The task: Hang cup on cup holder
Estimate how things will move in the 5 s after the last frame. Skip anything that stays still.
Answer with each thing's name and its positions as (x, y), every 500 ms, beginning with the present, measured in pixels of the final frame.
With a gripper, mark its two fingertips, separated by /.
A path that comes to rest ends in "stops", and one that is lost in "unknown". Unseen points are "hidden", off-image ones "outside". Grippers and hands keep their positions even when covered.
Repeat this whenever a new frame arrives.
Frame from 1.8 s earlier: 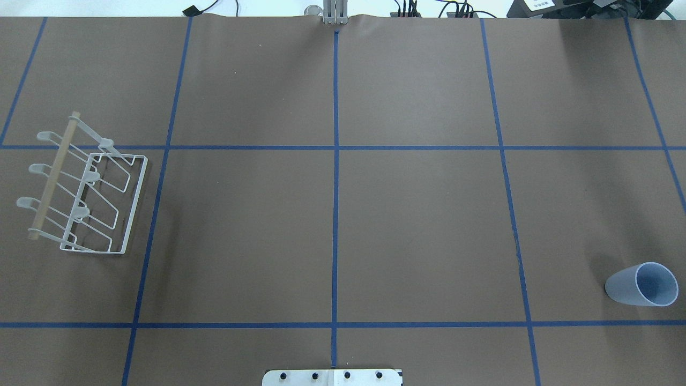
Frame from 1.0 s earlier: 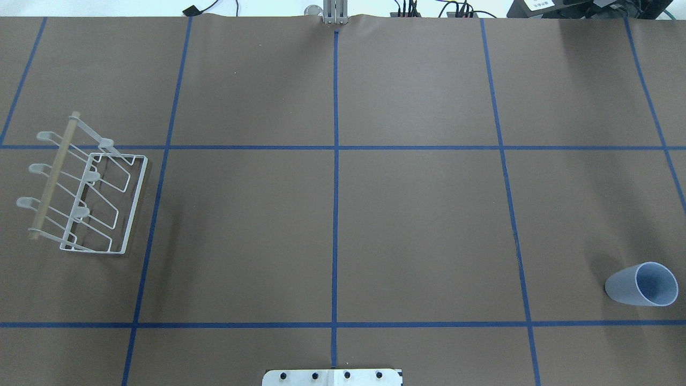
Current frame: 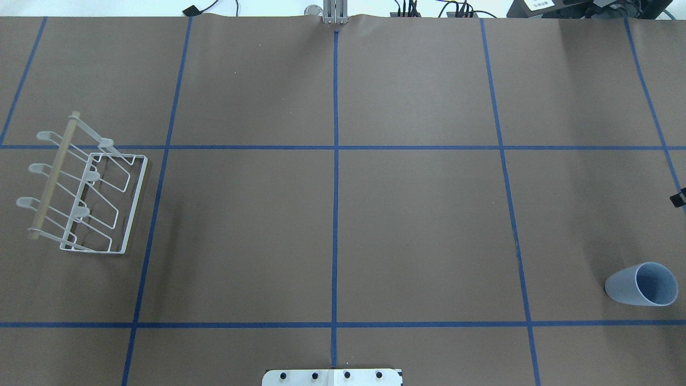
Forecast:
light blue cup: (641, 284) (641, 284) (641, 284) (640, 284) (637, 282) (637, 269) (627, 230) (584, 171) (547, 144) (513, 148) (495, 164)
robot's left gripper: outside outside outside outside outside outside outside (2, 89)/(46, 86) (111, 81)/(149, 68) (216, 112)/(252, 95) (254, 136)/(289, 118)
robot's right gripper: (669, 195)/outside (640, 244)/(671, 231) (639, 258)/(670, 244) (640, 269)/(669, 256) (640, 271)/(661, 262) (647, 267)/(649, 266) (650, 229)/(651, 228) (601, 167)/(603, 167) (565, 140)/(566, 141) (532, 148)/(533, 149) (504, 161)/(506, 161)

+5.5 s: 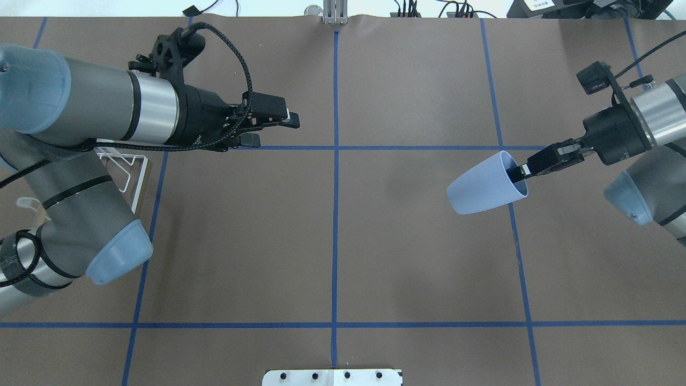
light blue cup: (488, 184) (458, 173) (402, 147) (376, 129) (363, 128) (358, 129) (361, 131) (364, 136) stops
robot's left gripper: (259, 139)/(295, 122) (264, 142)/(299, 123) (286, 142)/(306, 107) (299, 140)/(305, 88) (313, 146)/(315, 92) (318, 152)/(317, 96) (326, 159)/(320, 101) (330, 155)/(322, 97) (335, 161)/(329, 104) (340, 164)/(335, 110) (345, 158)/(341, 115)
robot's right gripper: (504, 178)/(505, 178) (467, 176)/(467, 176) (416, 164)/(416, 165) (397, 140)/(397, 143) (386, 148)/(386, 150) (380, 149)/(380, 152) (383, 150)/(383, 153) (384, 157)/(384, 160) (383, 161)/(383, 163) stops

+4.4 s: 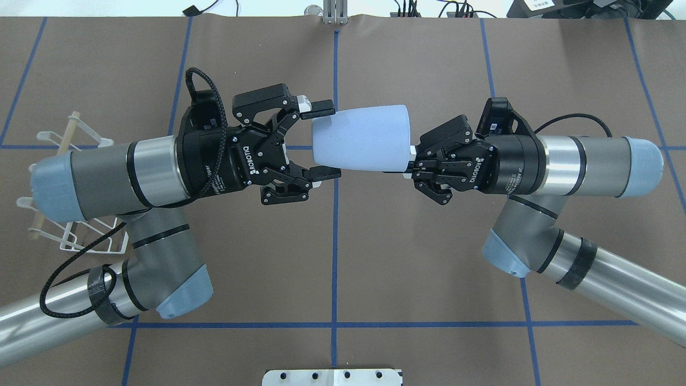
light blue cup: (363, 139) (364, 138) (352, 131) (337, 122) (269, 99) (193, 74) (117, 49) (98, 70) (97, 104) (99, 118) (102, 131)
robot's left gripper: (339, 165)/(333, 109) (345, 159)/(340, 114) (343, 158)/(339, 115) (320, 142)/(324, 107) (214, 83)/(229, 56) (88, 18)/outside (70, 35)/(101, 26) (71, 65)/(107, 62) (69, 92)/(106, 90) (80, 115)/(116, 116) (80, 126)/(115, 126)
robot's right gripper: (383, 160)/(382, 162) (383, 160)/(382, 164) (415, 124)/(406, 166) (496, 123)/(484, 156) (567, 122)/(564, 138) (631, 108)/(642, 113) (658, 112)/(681, 106) (642, 111)/(672, 100) (635, 110)/(664, 98) stops

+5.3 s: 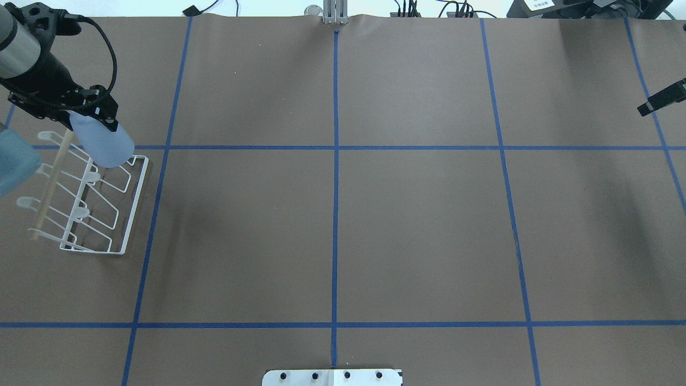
light blue cup: (103, 138) (104, 142) (107, 147) (119, 156) stops
robot's left gripper: (78, 127)/(114, 128) (79, 130)/(114, 132) (86, 136)/(120, 138) (80, 138)/(123, 141) (47, 119)/(89, 129) outside outside outside outside stops
robot's right gripper: (634, 112)/(663, 100) (633, 112)/(663, 99) (634, 112)/(664, 100) (634, 111)/(664, 99) (662, 100)/outside outside outside outside outside outside outside

